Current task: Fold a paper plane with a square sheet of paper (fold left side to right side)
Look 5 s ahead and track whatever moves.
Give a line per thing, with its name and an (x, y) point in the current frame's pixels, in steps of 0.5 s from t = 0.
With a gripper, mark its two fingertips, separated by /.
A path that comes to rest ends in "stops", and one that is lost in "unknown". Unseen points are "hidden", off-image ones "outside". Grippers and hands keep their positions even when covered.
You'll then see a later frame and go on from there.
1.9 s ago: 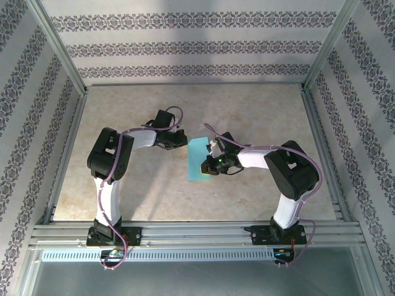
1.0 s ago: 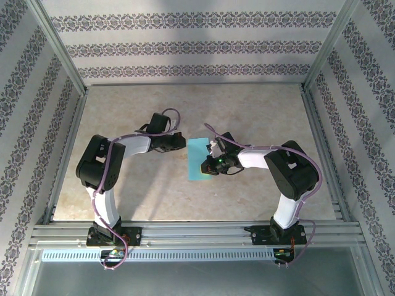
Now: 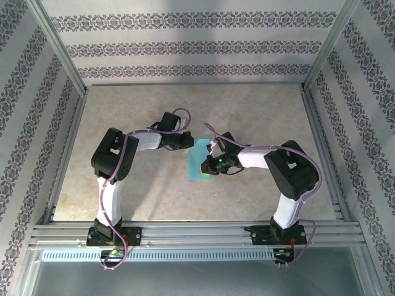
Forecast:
robot's left gripper: (193, 144)/(193, 144) (190, 135)/(190, 135) (186, 135)/(187, 135) (188, 149)/(189, 149) (191, 157)/(192, 157) stops
robot's right gripper: (202, 172)/(202, 172) (202, 172)/(202, 172) (202, 172)/(202, 172) (202, 171)/(202, 171) (202, 171)/(202, 171) (207, 163)/(212, 165) (210, 171)/(216, 175) (210, 172)/(214, 174) (204, 171)/(209, 174) (204, 162)/(208, 165) (205, 159)/(208, 161)

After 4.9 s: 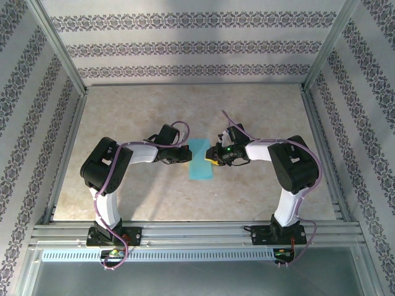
robot's left gripper: (191, 159)/(192, 159) (188, 155)/(192, 154) (196, 167)/(205, 172) (207, 169)/(219, 181) (204, 168)/(212, 177) (207, 171)/(208, 173) (208, 173)/(208, 173) (206, 170)/(207, 170) (207, 170)/(207, 170) (203, 169)/(203, 170) (196, 168)/(197, 168)
robot's right gripper: (205, 158)/(208, 161) (207, 161)/(207, 161) (207, 160)/(207, 160) (207, 160)/(207, 160) (207, 160)/(207, 160) (207, 159)/(207, 160) (211, 146)/(214, 149) (226, 154)/(226, 155) (212, 176)/(212, 176) stops

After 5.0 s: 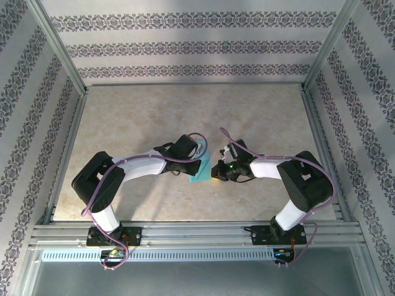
robot's right gripper: (211, 176)/(211, 176) (211, 176)/(211, 176) (210, 176)/(210, 176) (210, 176)/(210, 176) (210, 176)/(210, 176) (210, 176)/(210, 176) (210, 176)/(210, 176) (210, 176)/(210, 176) (210, 176)/(210, 176) (212, 175)/(212, 175) (200, 164)/(201, 164)

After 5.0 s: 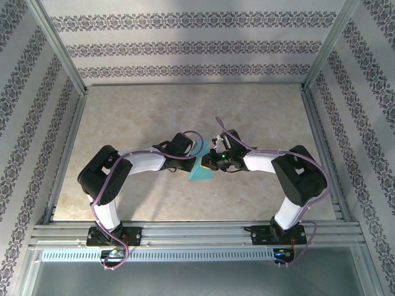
robot's left gripper: (191, 164)/(191, 164) (191, 164)/(191, 164) (191, 164)/(191, 164) (190, 163)/(193, 164) (188, 153)/(190, 154) (195, 171)/(196, 171) (196, 175)/(197, 175) stops

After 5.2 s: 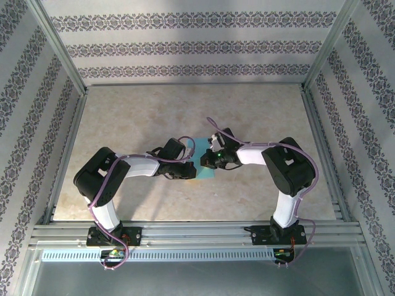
robot's left gripper: (196, 176)/(196, 176) (196, 175)/(197, 175) (197, 175)/(197, 175) (197, 175)/(197, 175) (196, 175)/(197, 175) (204, 165)/(204, 165) (204, 168)/(204, 168) (202, 170)/(203, 170) (197, 176)/(197, 176) (195, 178)/(195, 178) (193, 177)/(194, 177)
robot's right gripper: (201, 164)/(201, 164) (209, 157)/(209, 157) (219, 148)/(219, 148) (206, 159)/(207, 159) (209, 158)/(209, 158) stops

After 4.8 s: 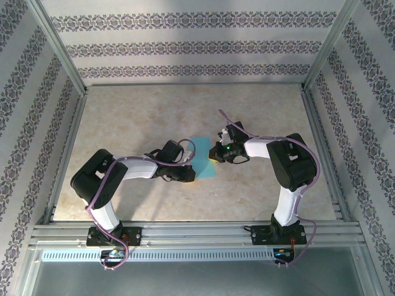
light blue paper: (202, 157) (202, 157) (202, 157) (202, 157) (202, 157) (201, 157) (199, 156) (198, 156) (197, 156) (197, 155) (201, 141)
robot's left gripper: (194, 179)/(195, 179) (189, 167)/(194, 168) (179, 159)/(187, 158) (188, 157)/(193, 156) (192, 158)/(194, 157) (192, 155)/(193, 155) (188, 153)/(189, 153) (188, 153)/(188, 153) (188, 156)/(188, 156) (187, 155)/(188, 155) (176, 143)/(185, 143)
robot's right gripper: (209, 158)/(209, 158) (208, 149)/(213, 152) (228, 140)/(241, 147) (236, 142)/(248, 152) (236, 144)/(247, 154) (230, 144)/(240, 153) (205, 146)/(214, 151) (198, 145)/(205, 151) (196, 147)/(202, 151) (198, 149)/(200, 151) (201, 142)/(201, 142)

